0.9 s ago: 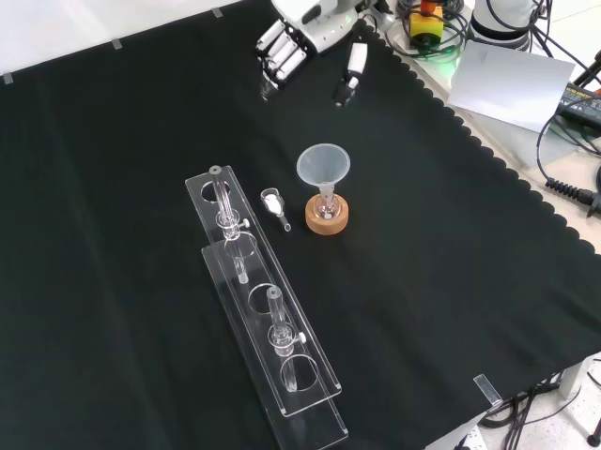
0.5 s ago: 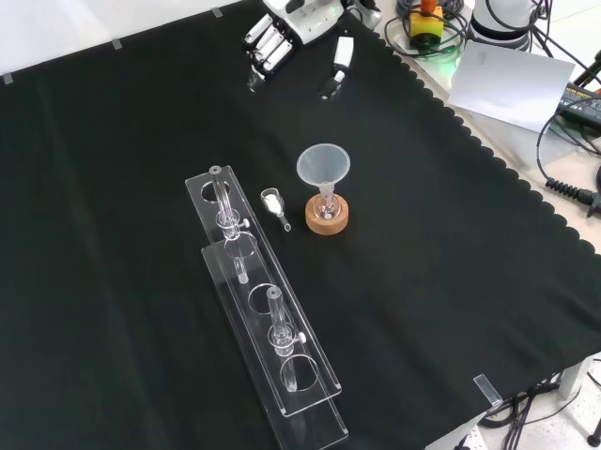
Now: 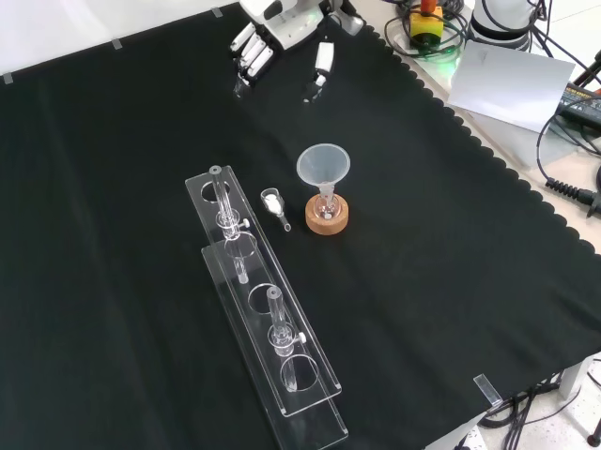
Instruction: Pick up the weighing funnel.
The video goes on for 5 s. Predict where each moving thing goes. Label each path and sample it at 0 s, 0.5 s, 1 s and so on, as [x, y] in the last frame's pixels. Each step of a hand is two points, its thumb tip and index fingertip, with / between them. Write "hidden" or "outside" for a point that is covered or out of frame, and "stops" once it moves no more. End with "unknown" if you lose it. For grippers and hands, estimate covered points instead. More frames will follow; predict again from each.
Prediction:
white five-fingered robot hand: [307, 101]/[238, 95] [295, 112]/[232, 108] [291, 128]/[231, 128] [290, 154]/[233, 157] [293, 166]/[237, 170] [294, 176]/[241, 180] [295, 185]/[244, 188] [295, 190]/[247, 194] [295, 196]/[249, 201] stops

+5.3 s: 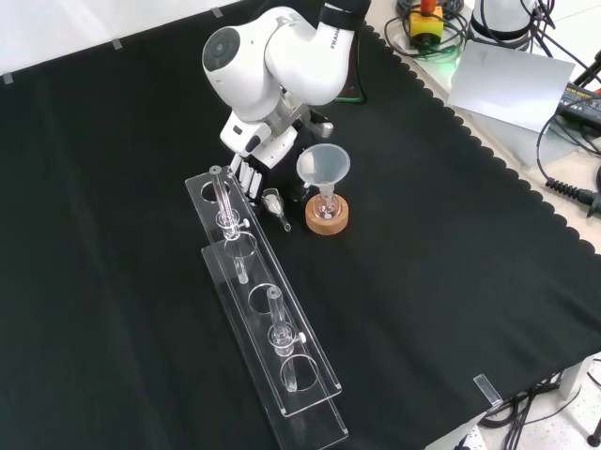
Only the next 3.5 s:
glass weighing funnel with white powder: [275, 206] [275, 206] [275, 206] [277, 206] [280, 205] [278, 192] [271, 171] [265, 151]
white five-fingered robot hand: [295, 201]/[254, 206] [294, 202]/[254, 207] [294, 203]/[255, 209] [295, 203]/[258, 209] [296, 203]/[262, 208] [293, 191]/[260, 194] [287, 169]/[253, 172] [281, 150]/[246, 151]

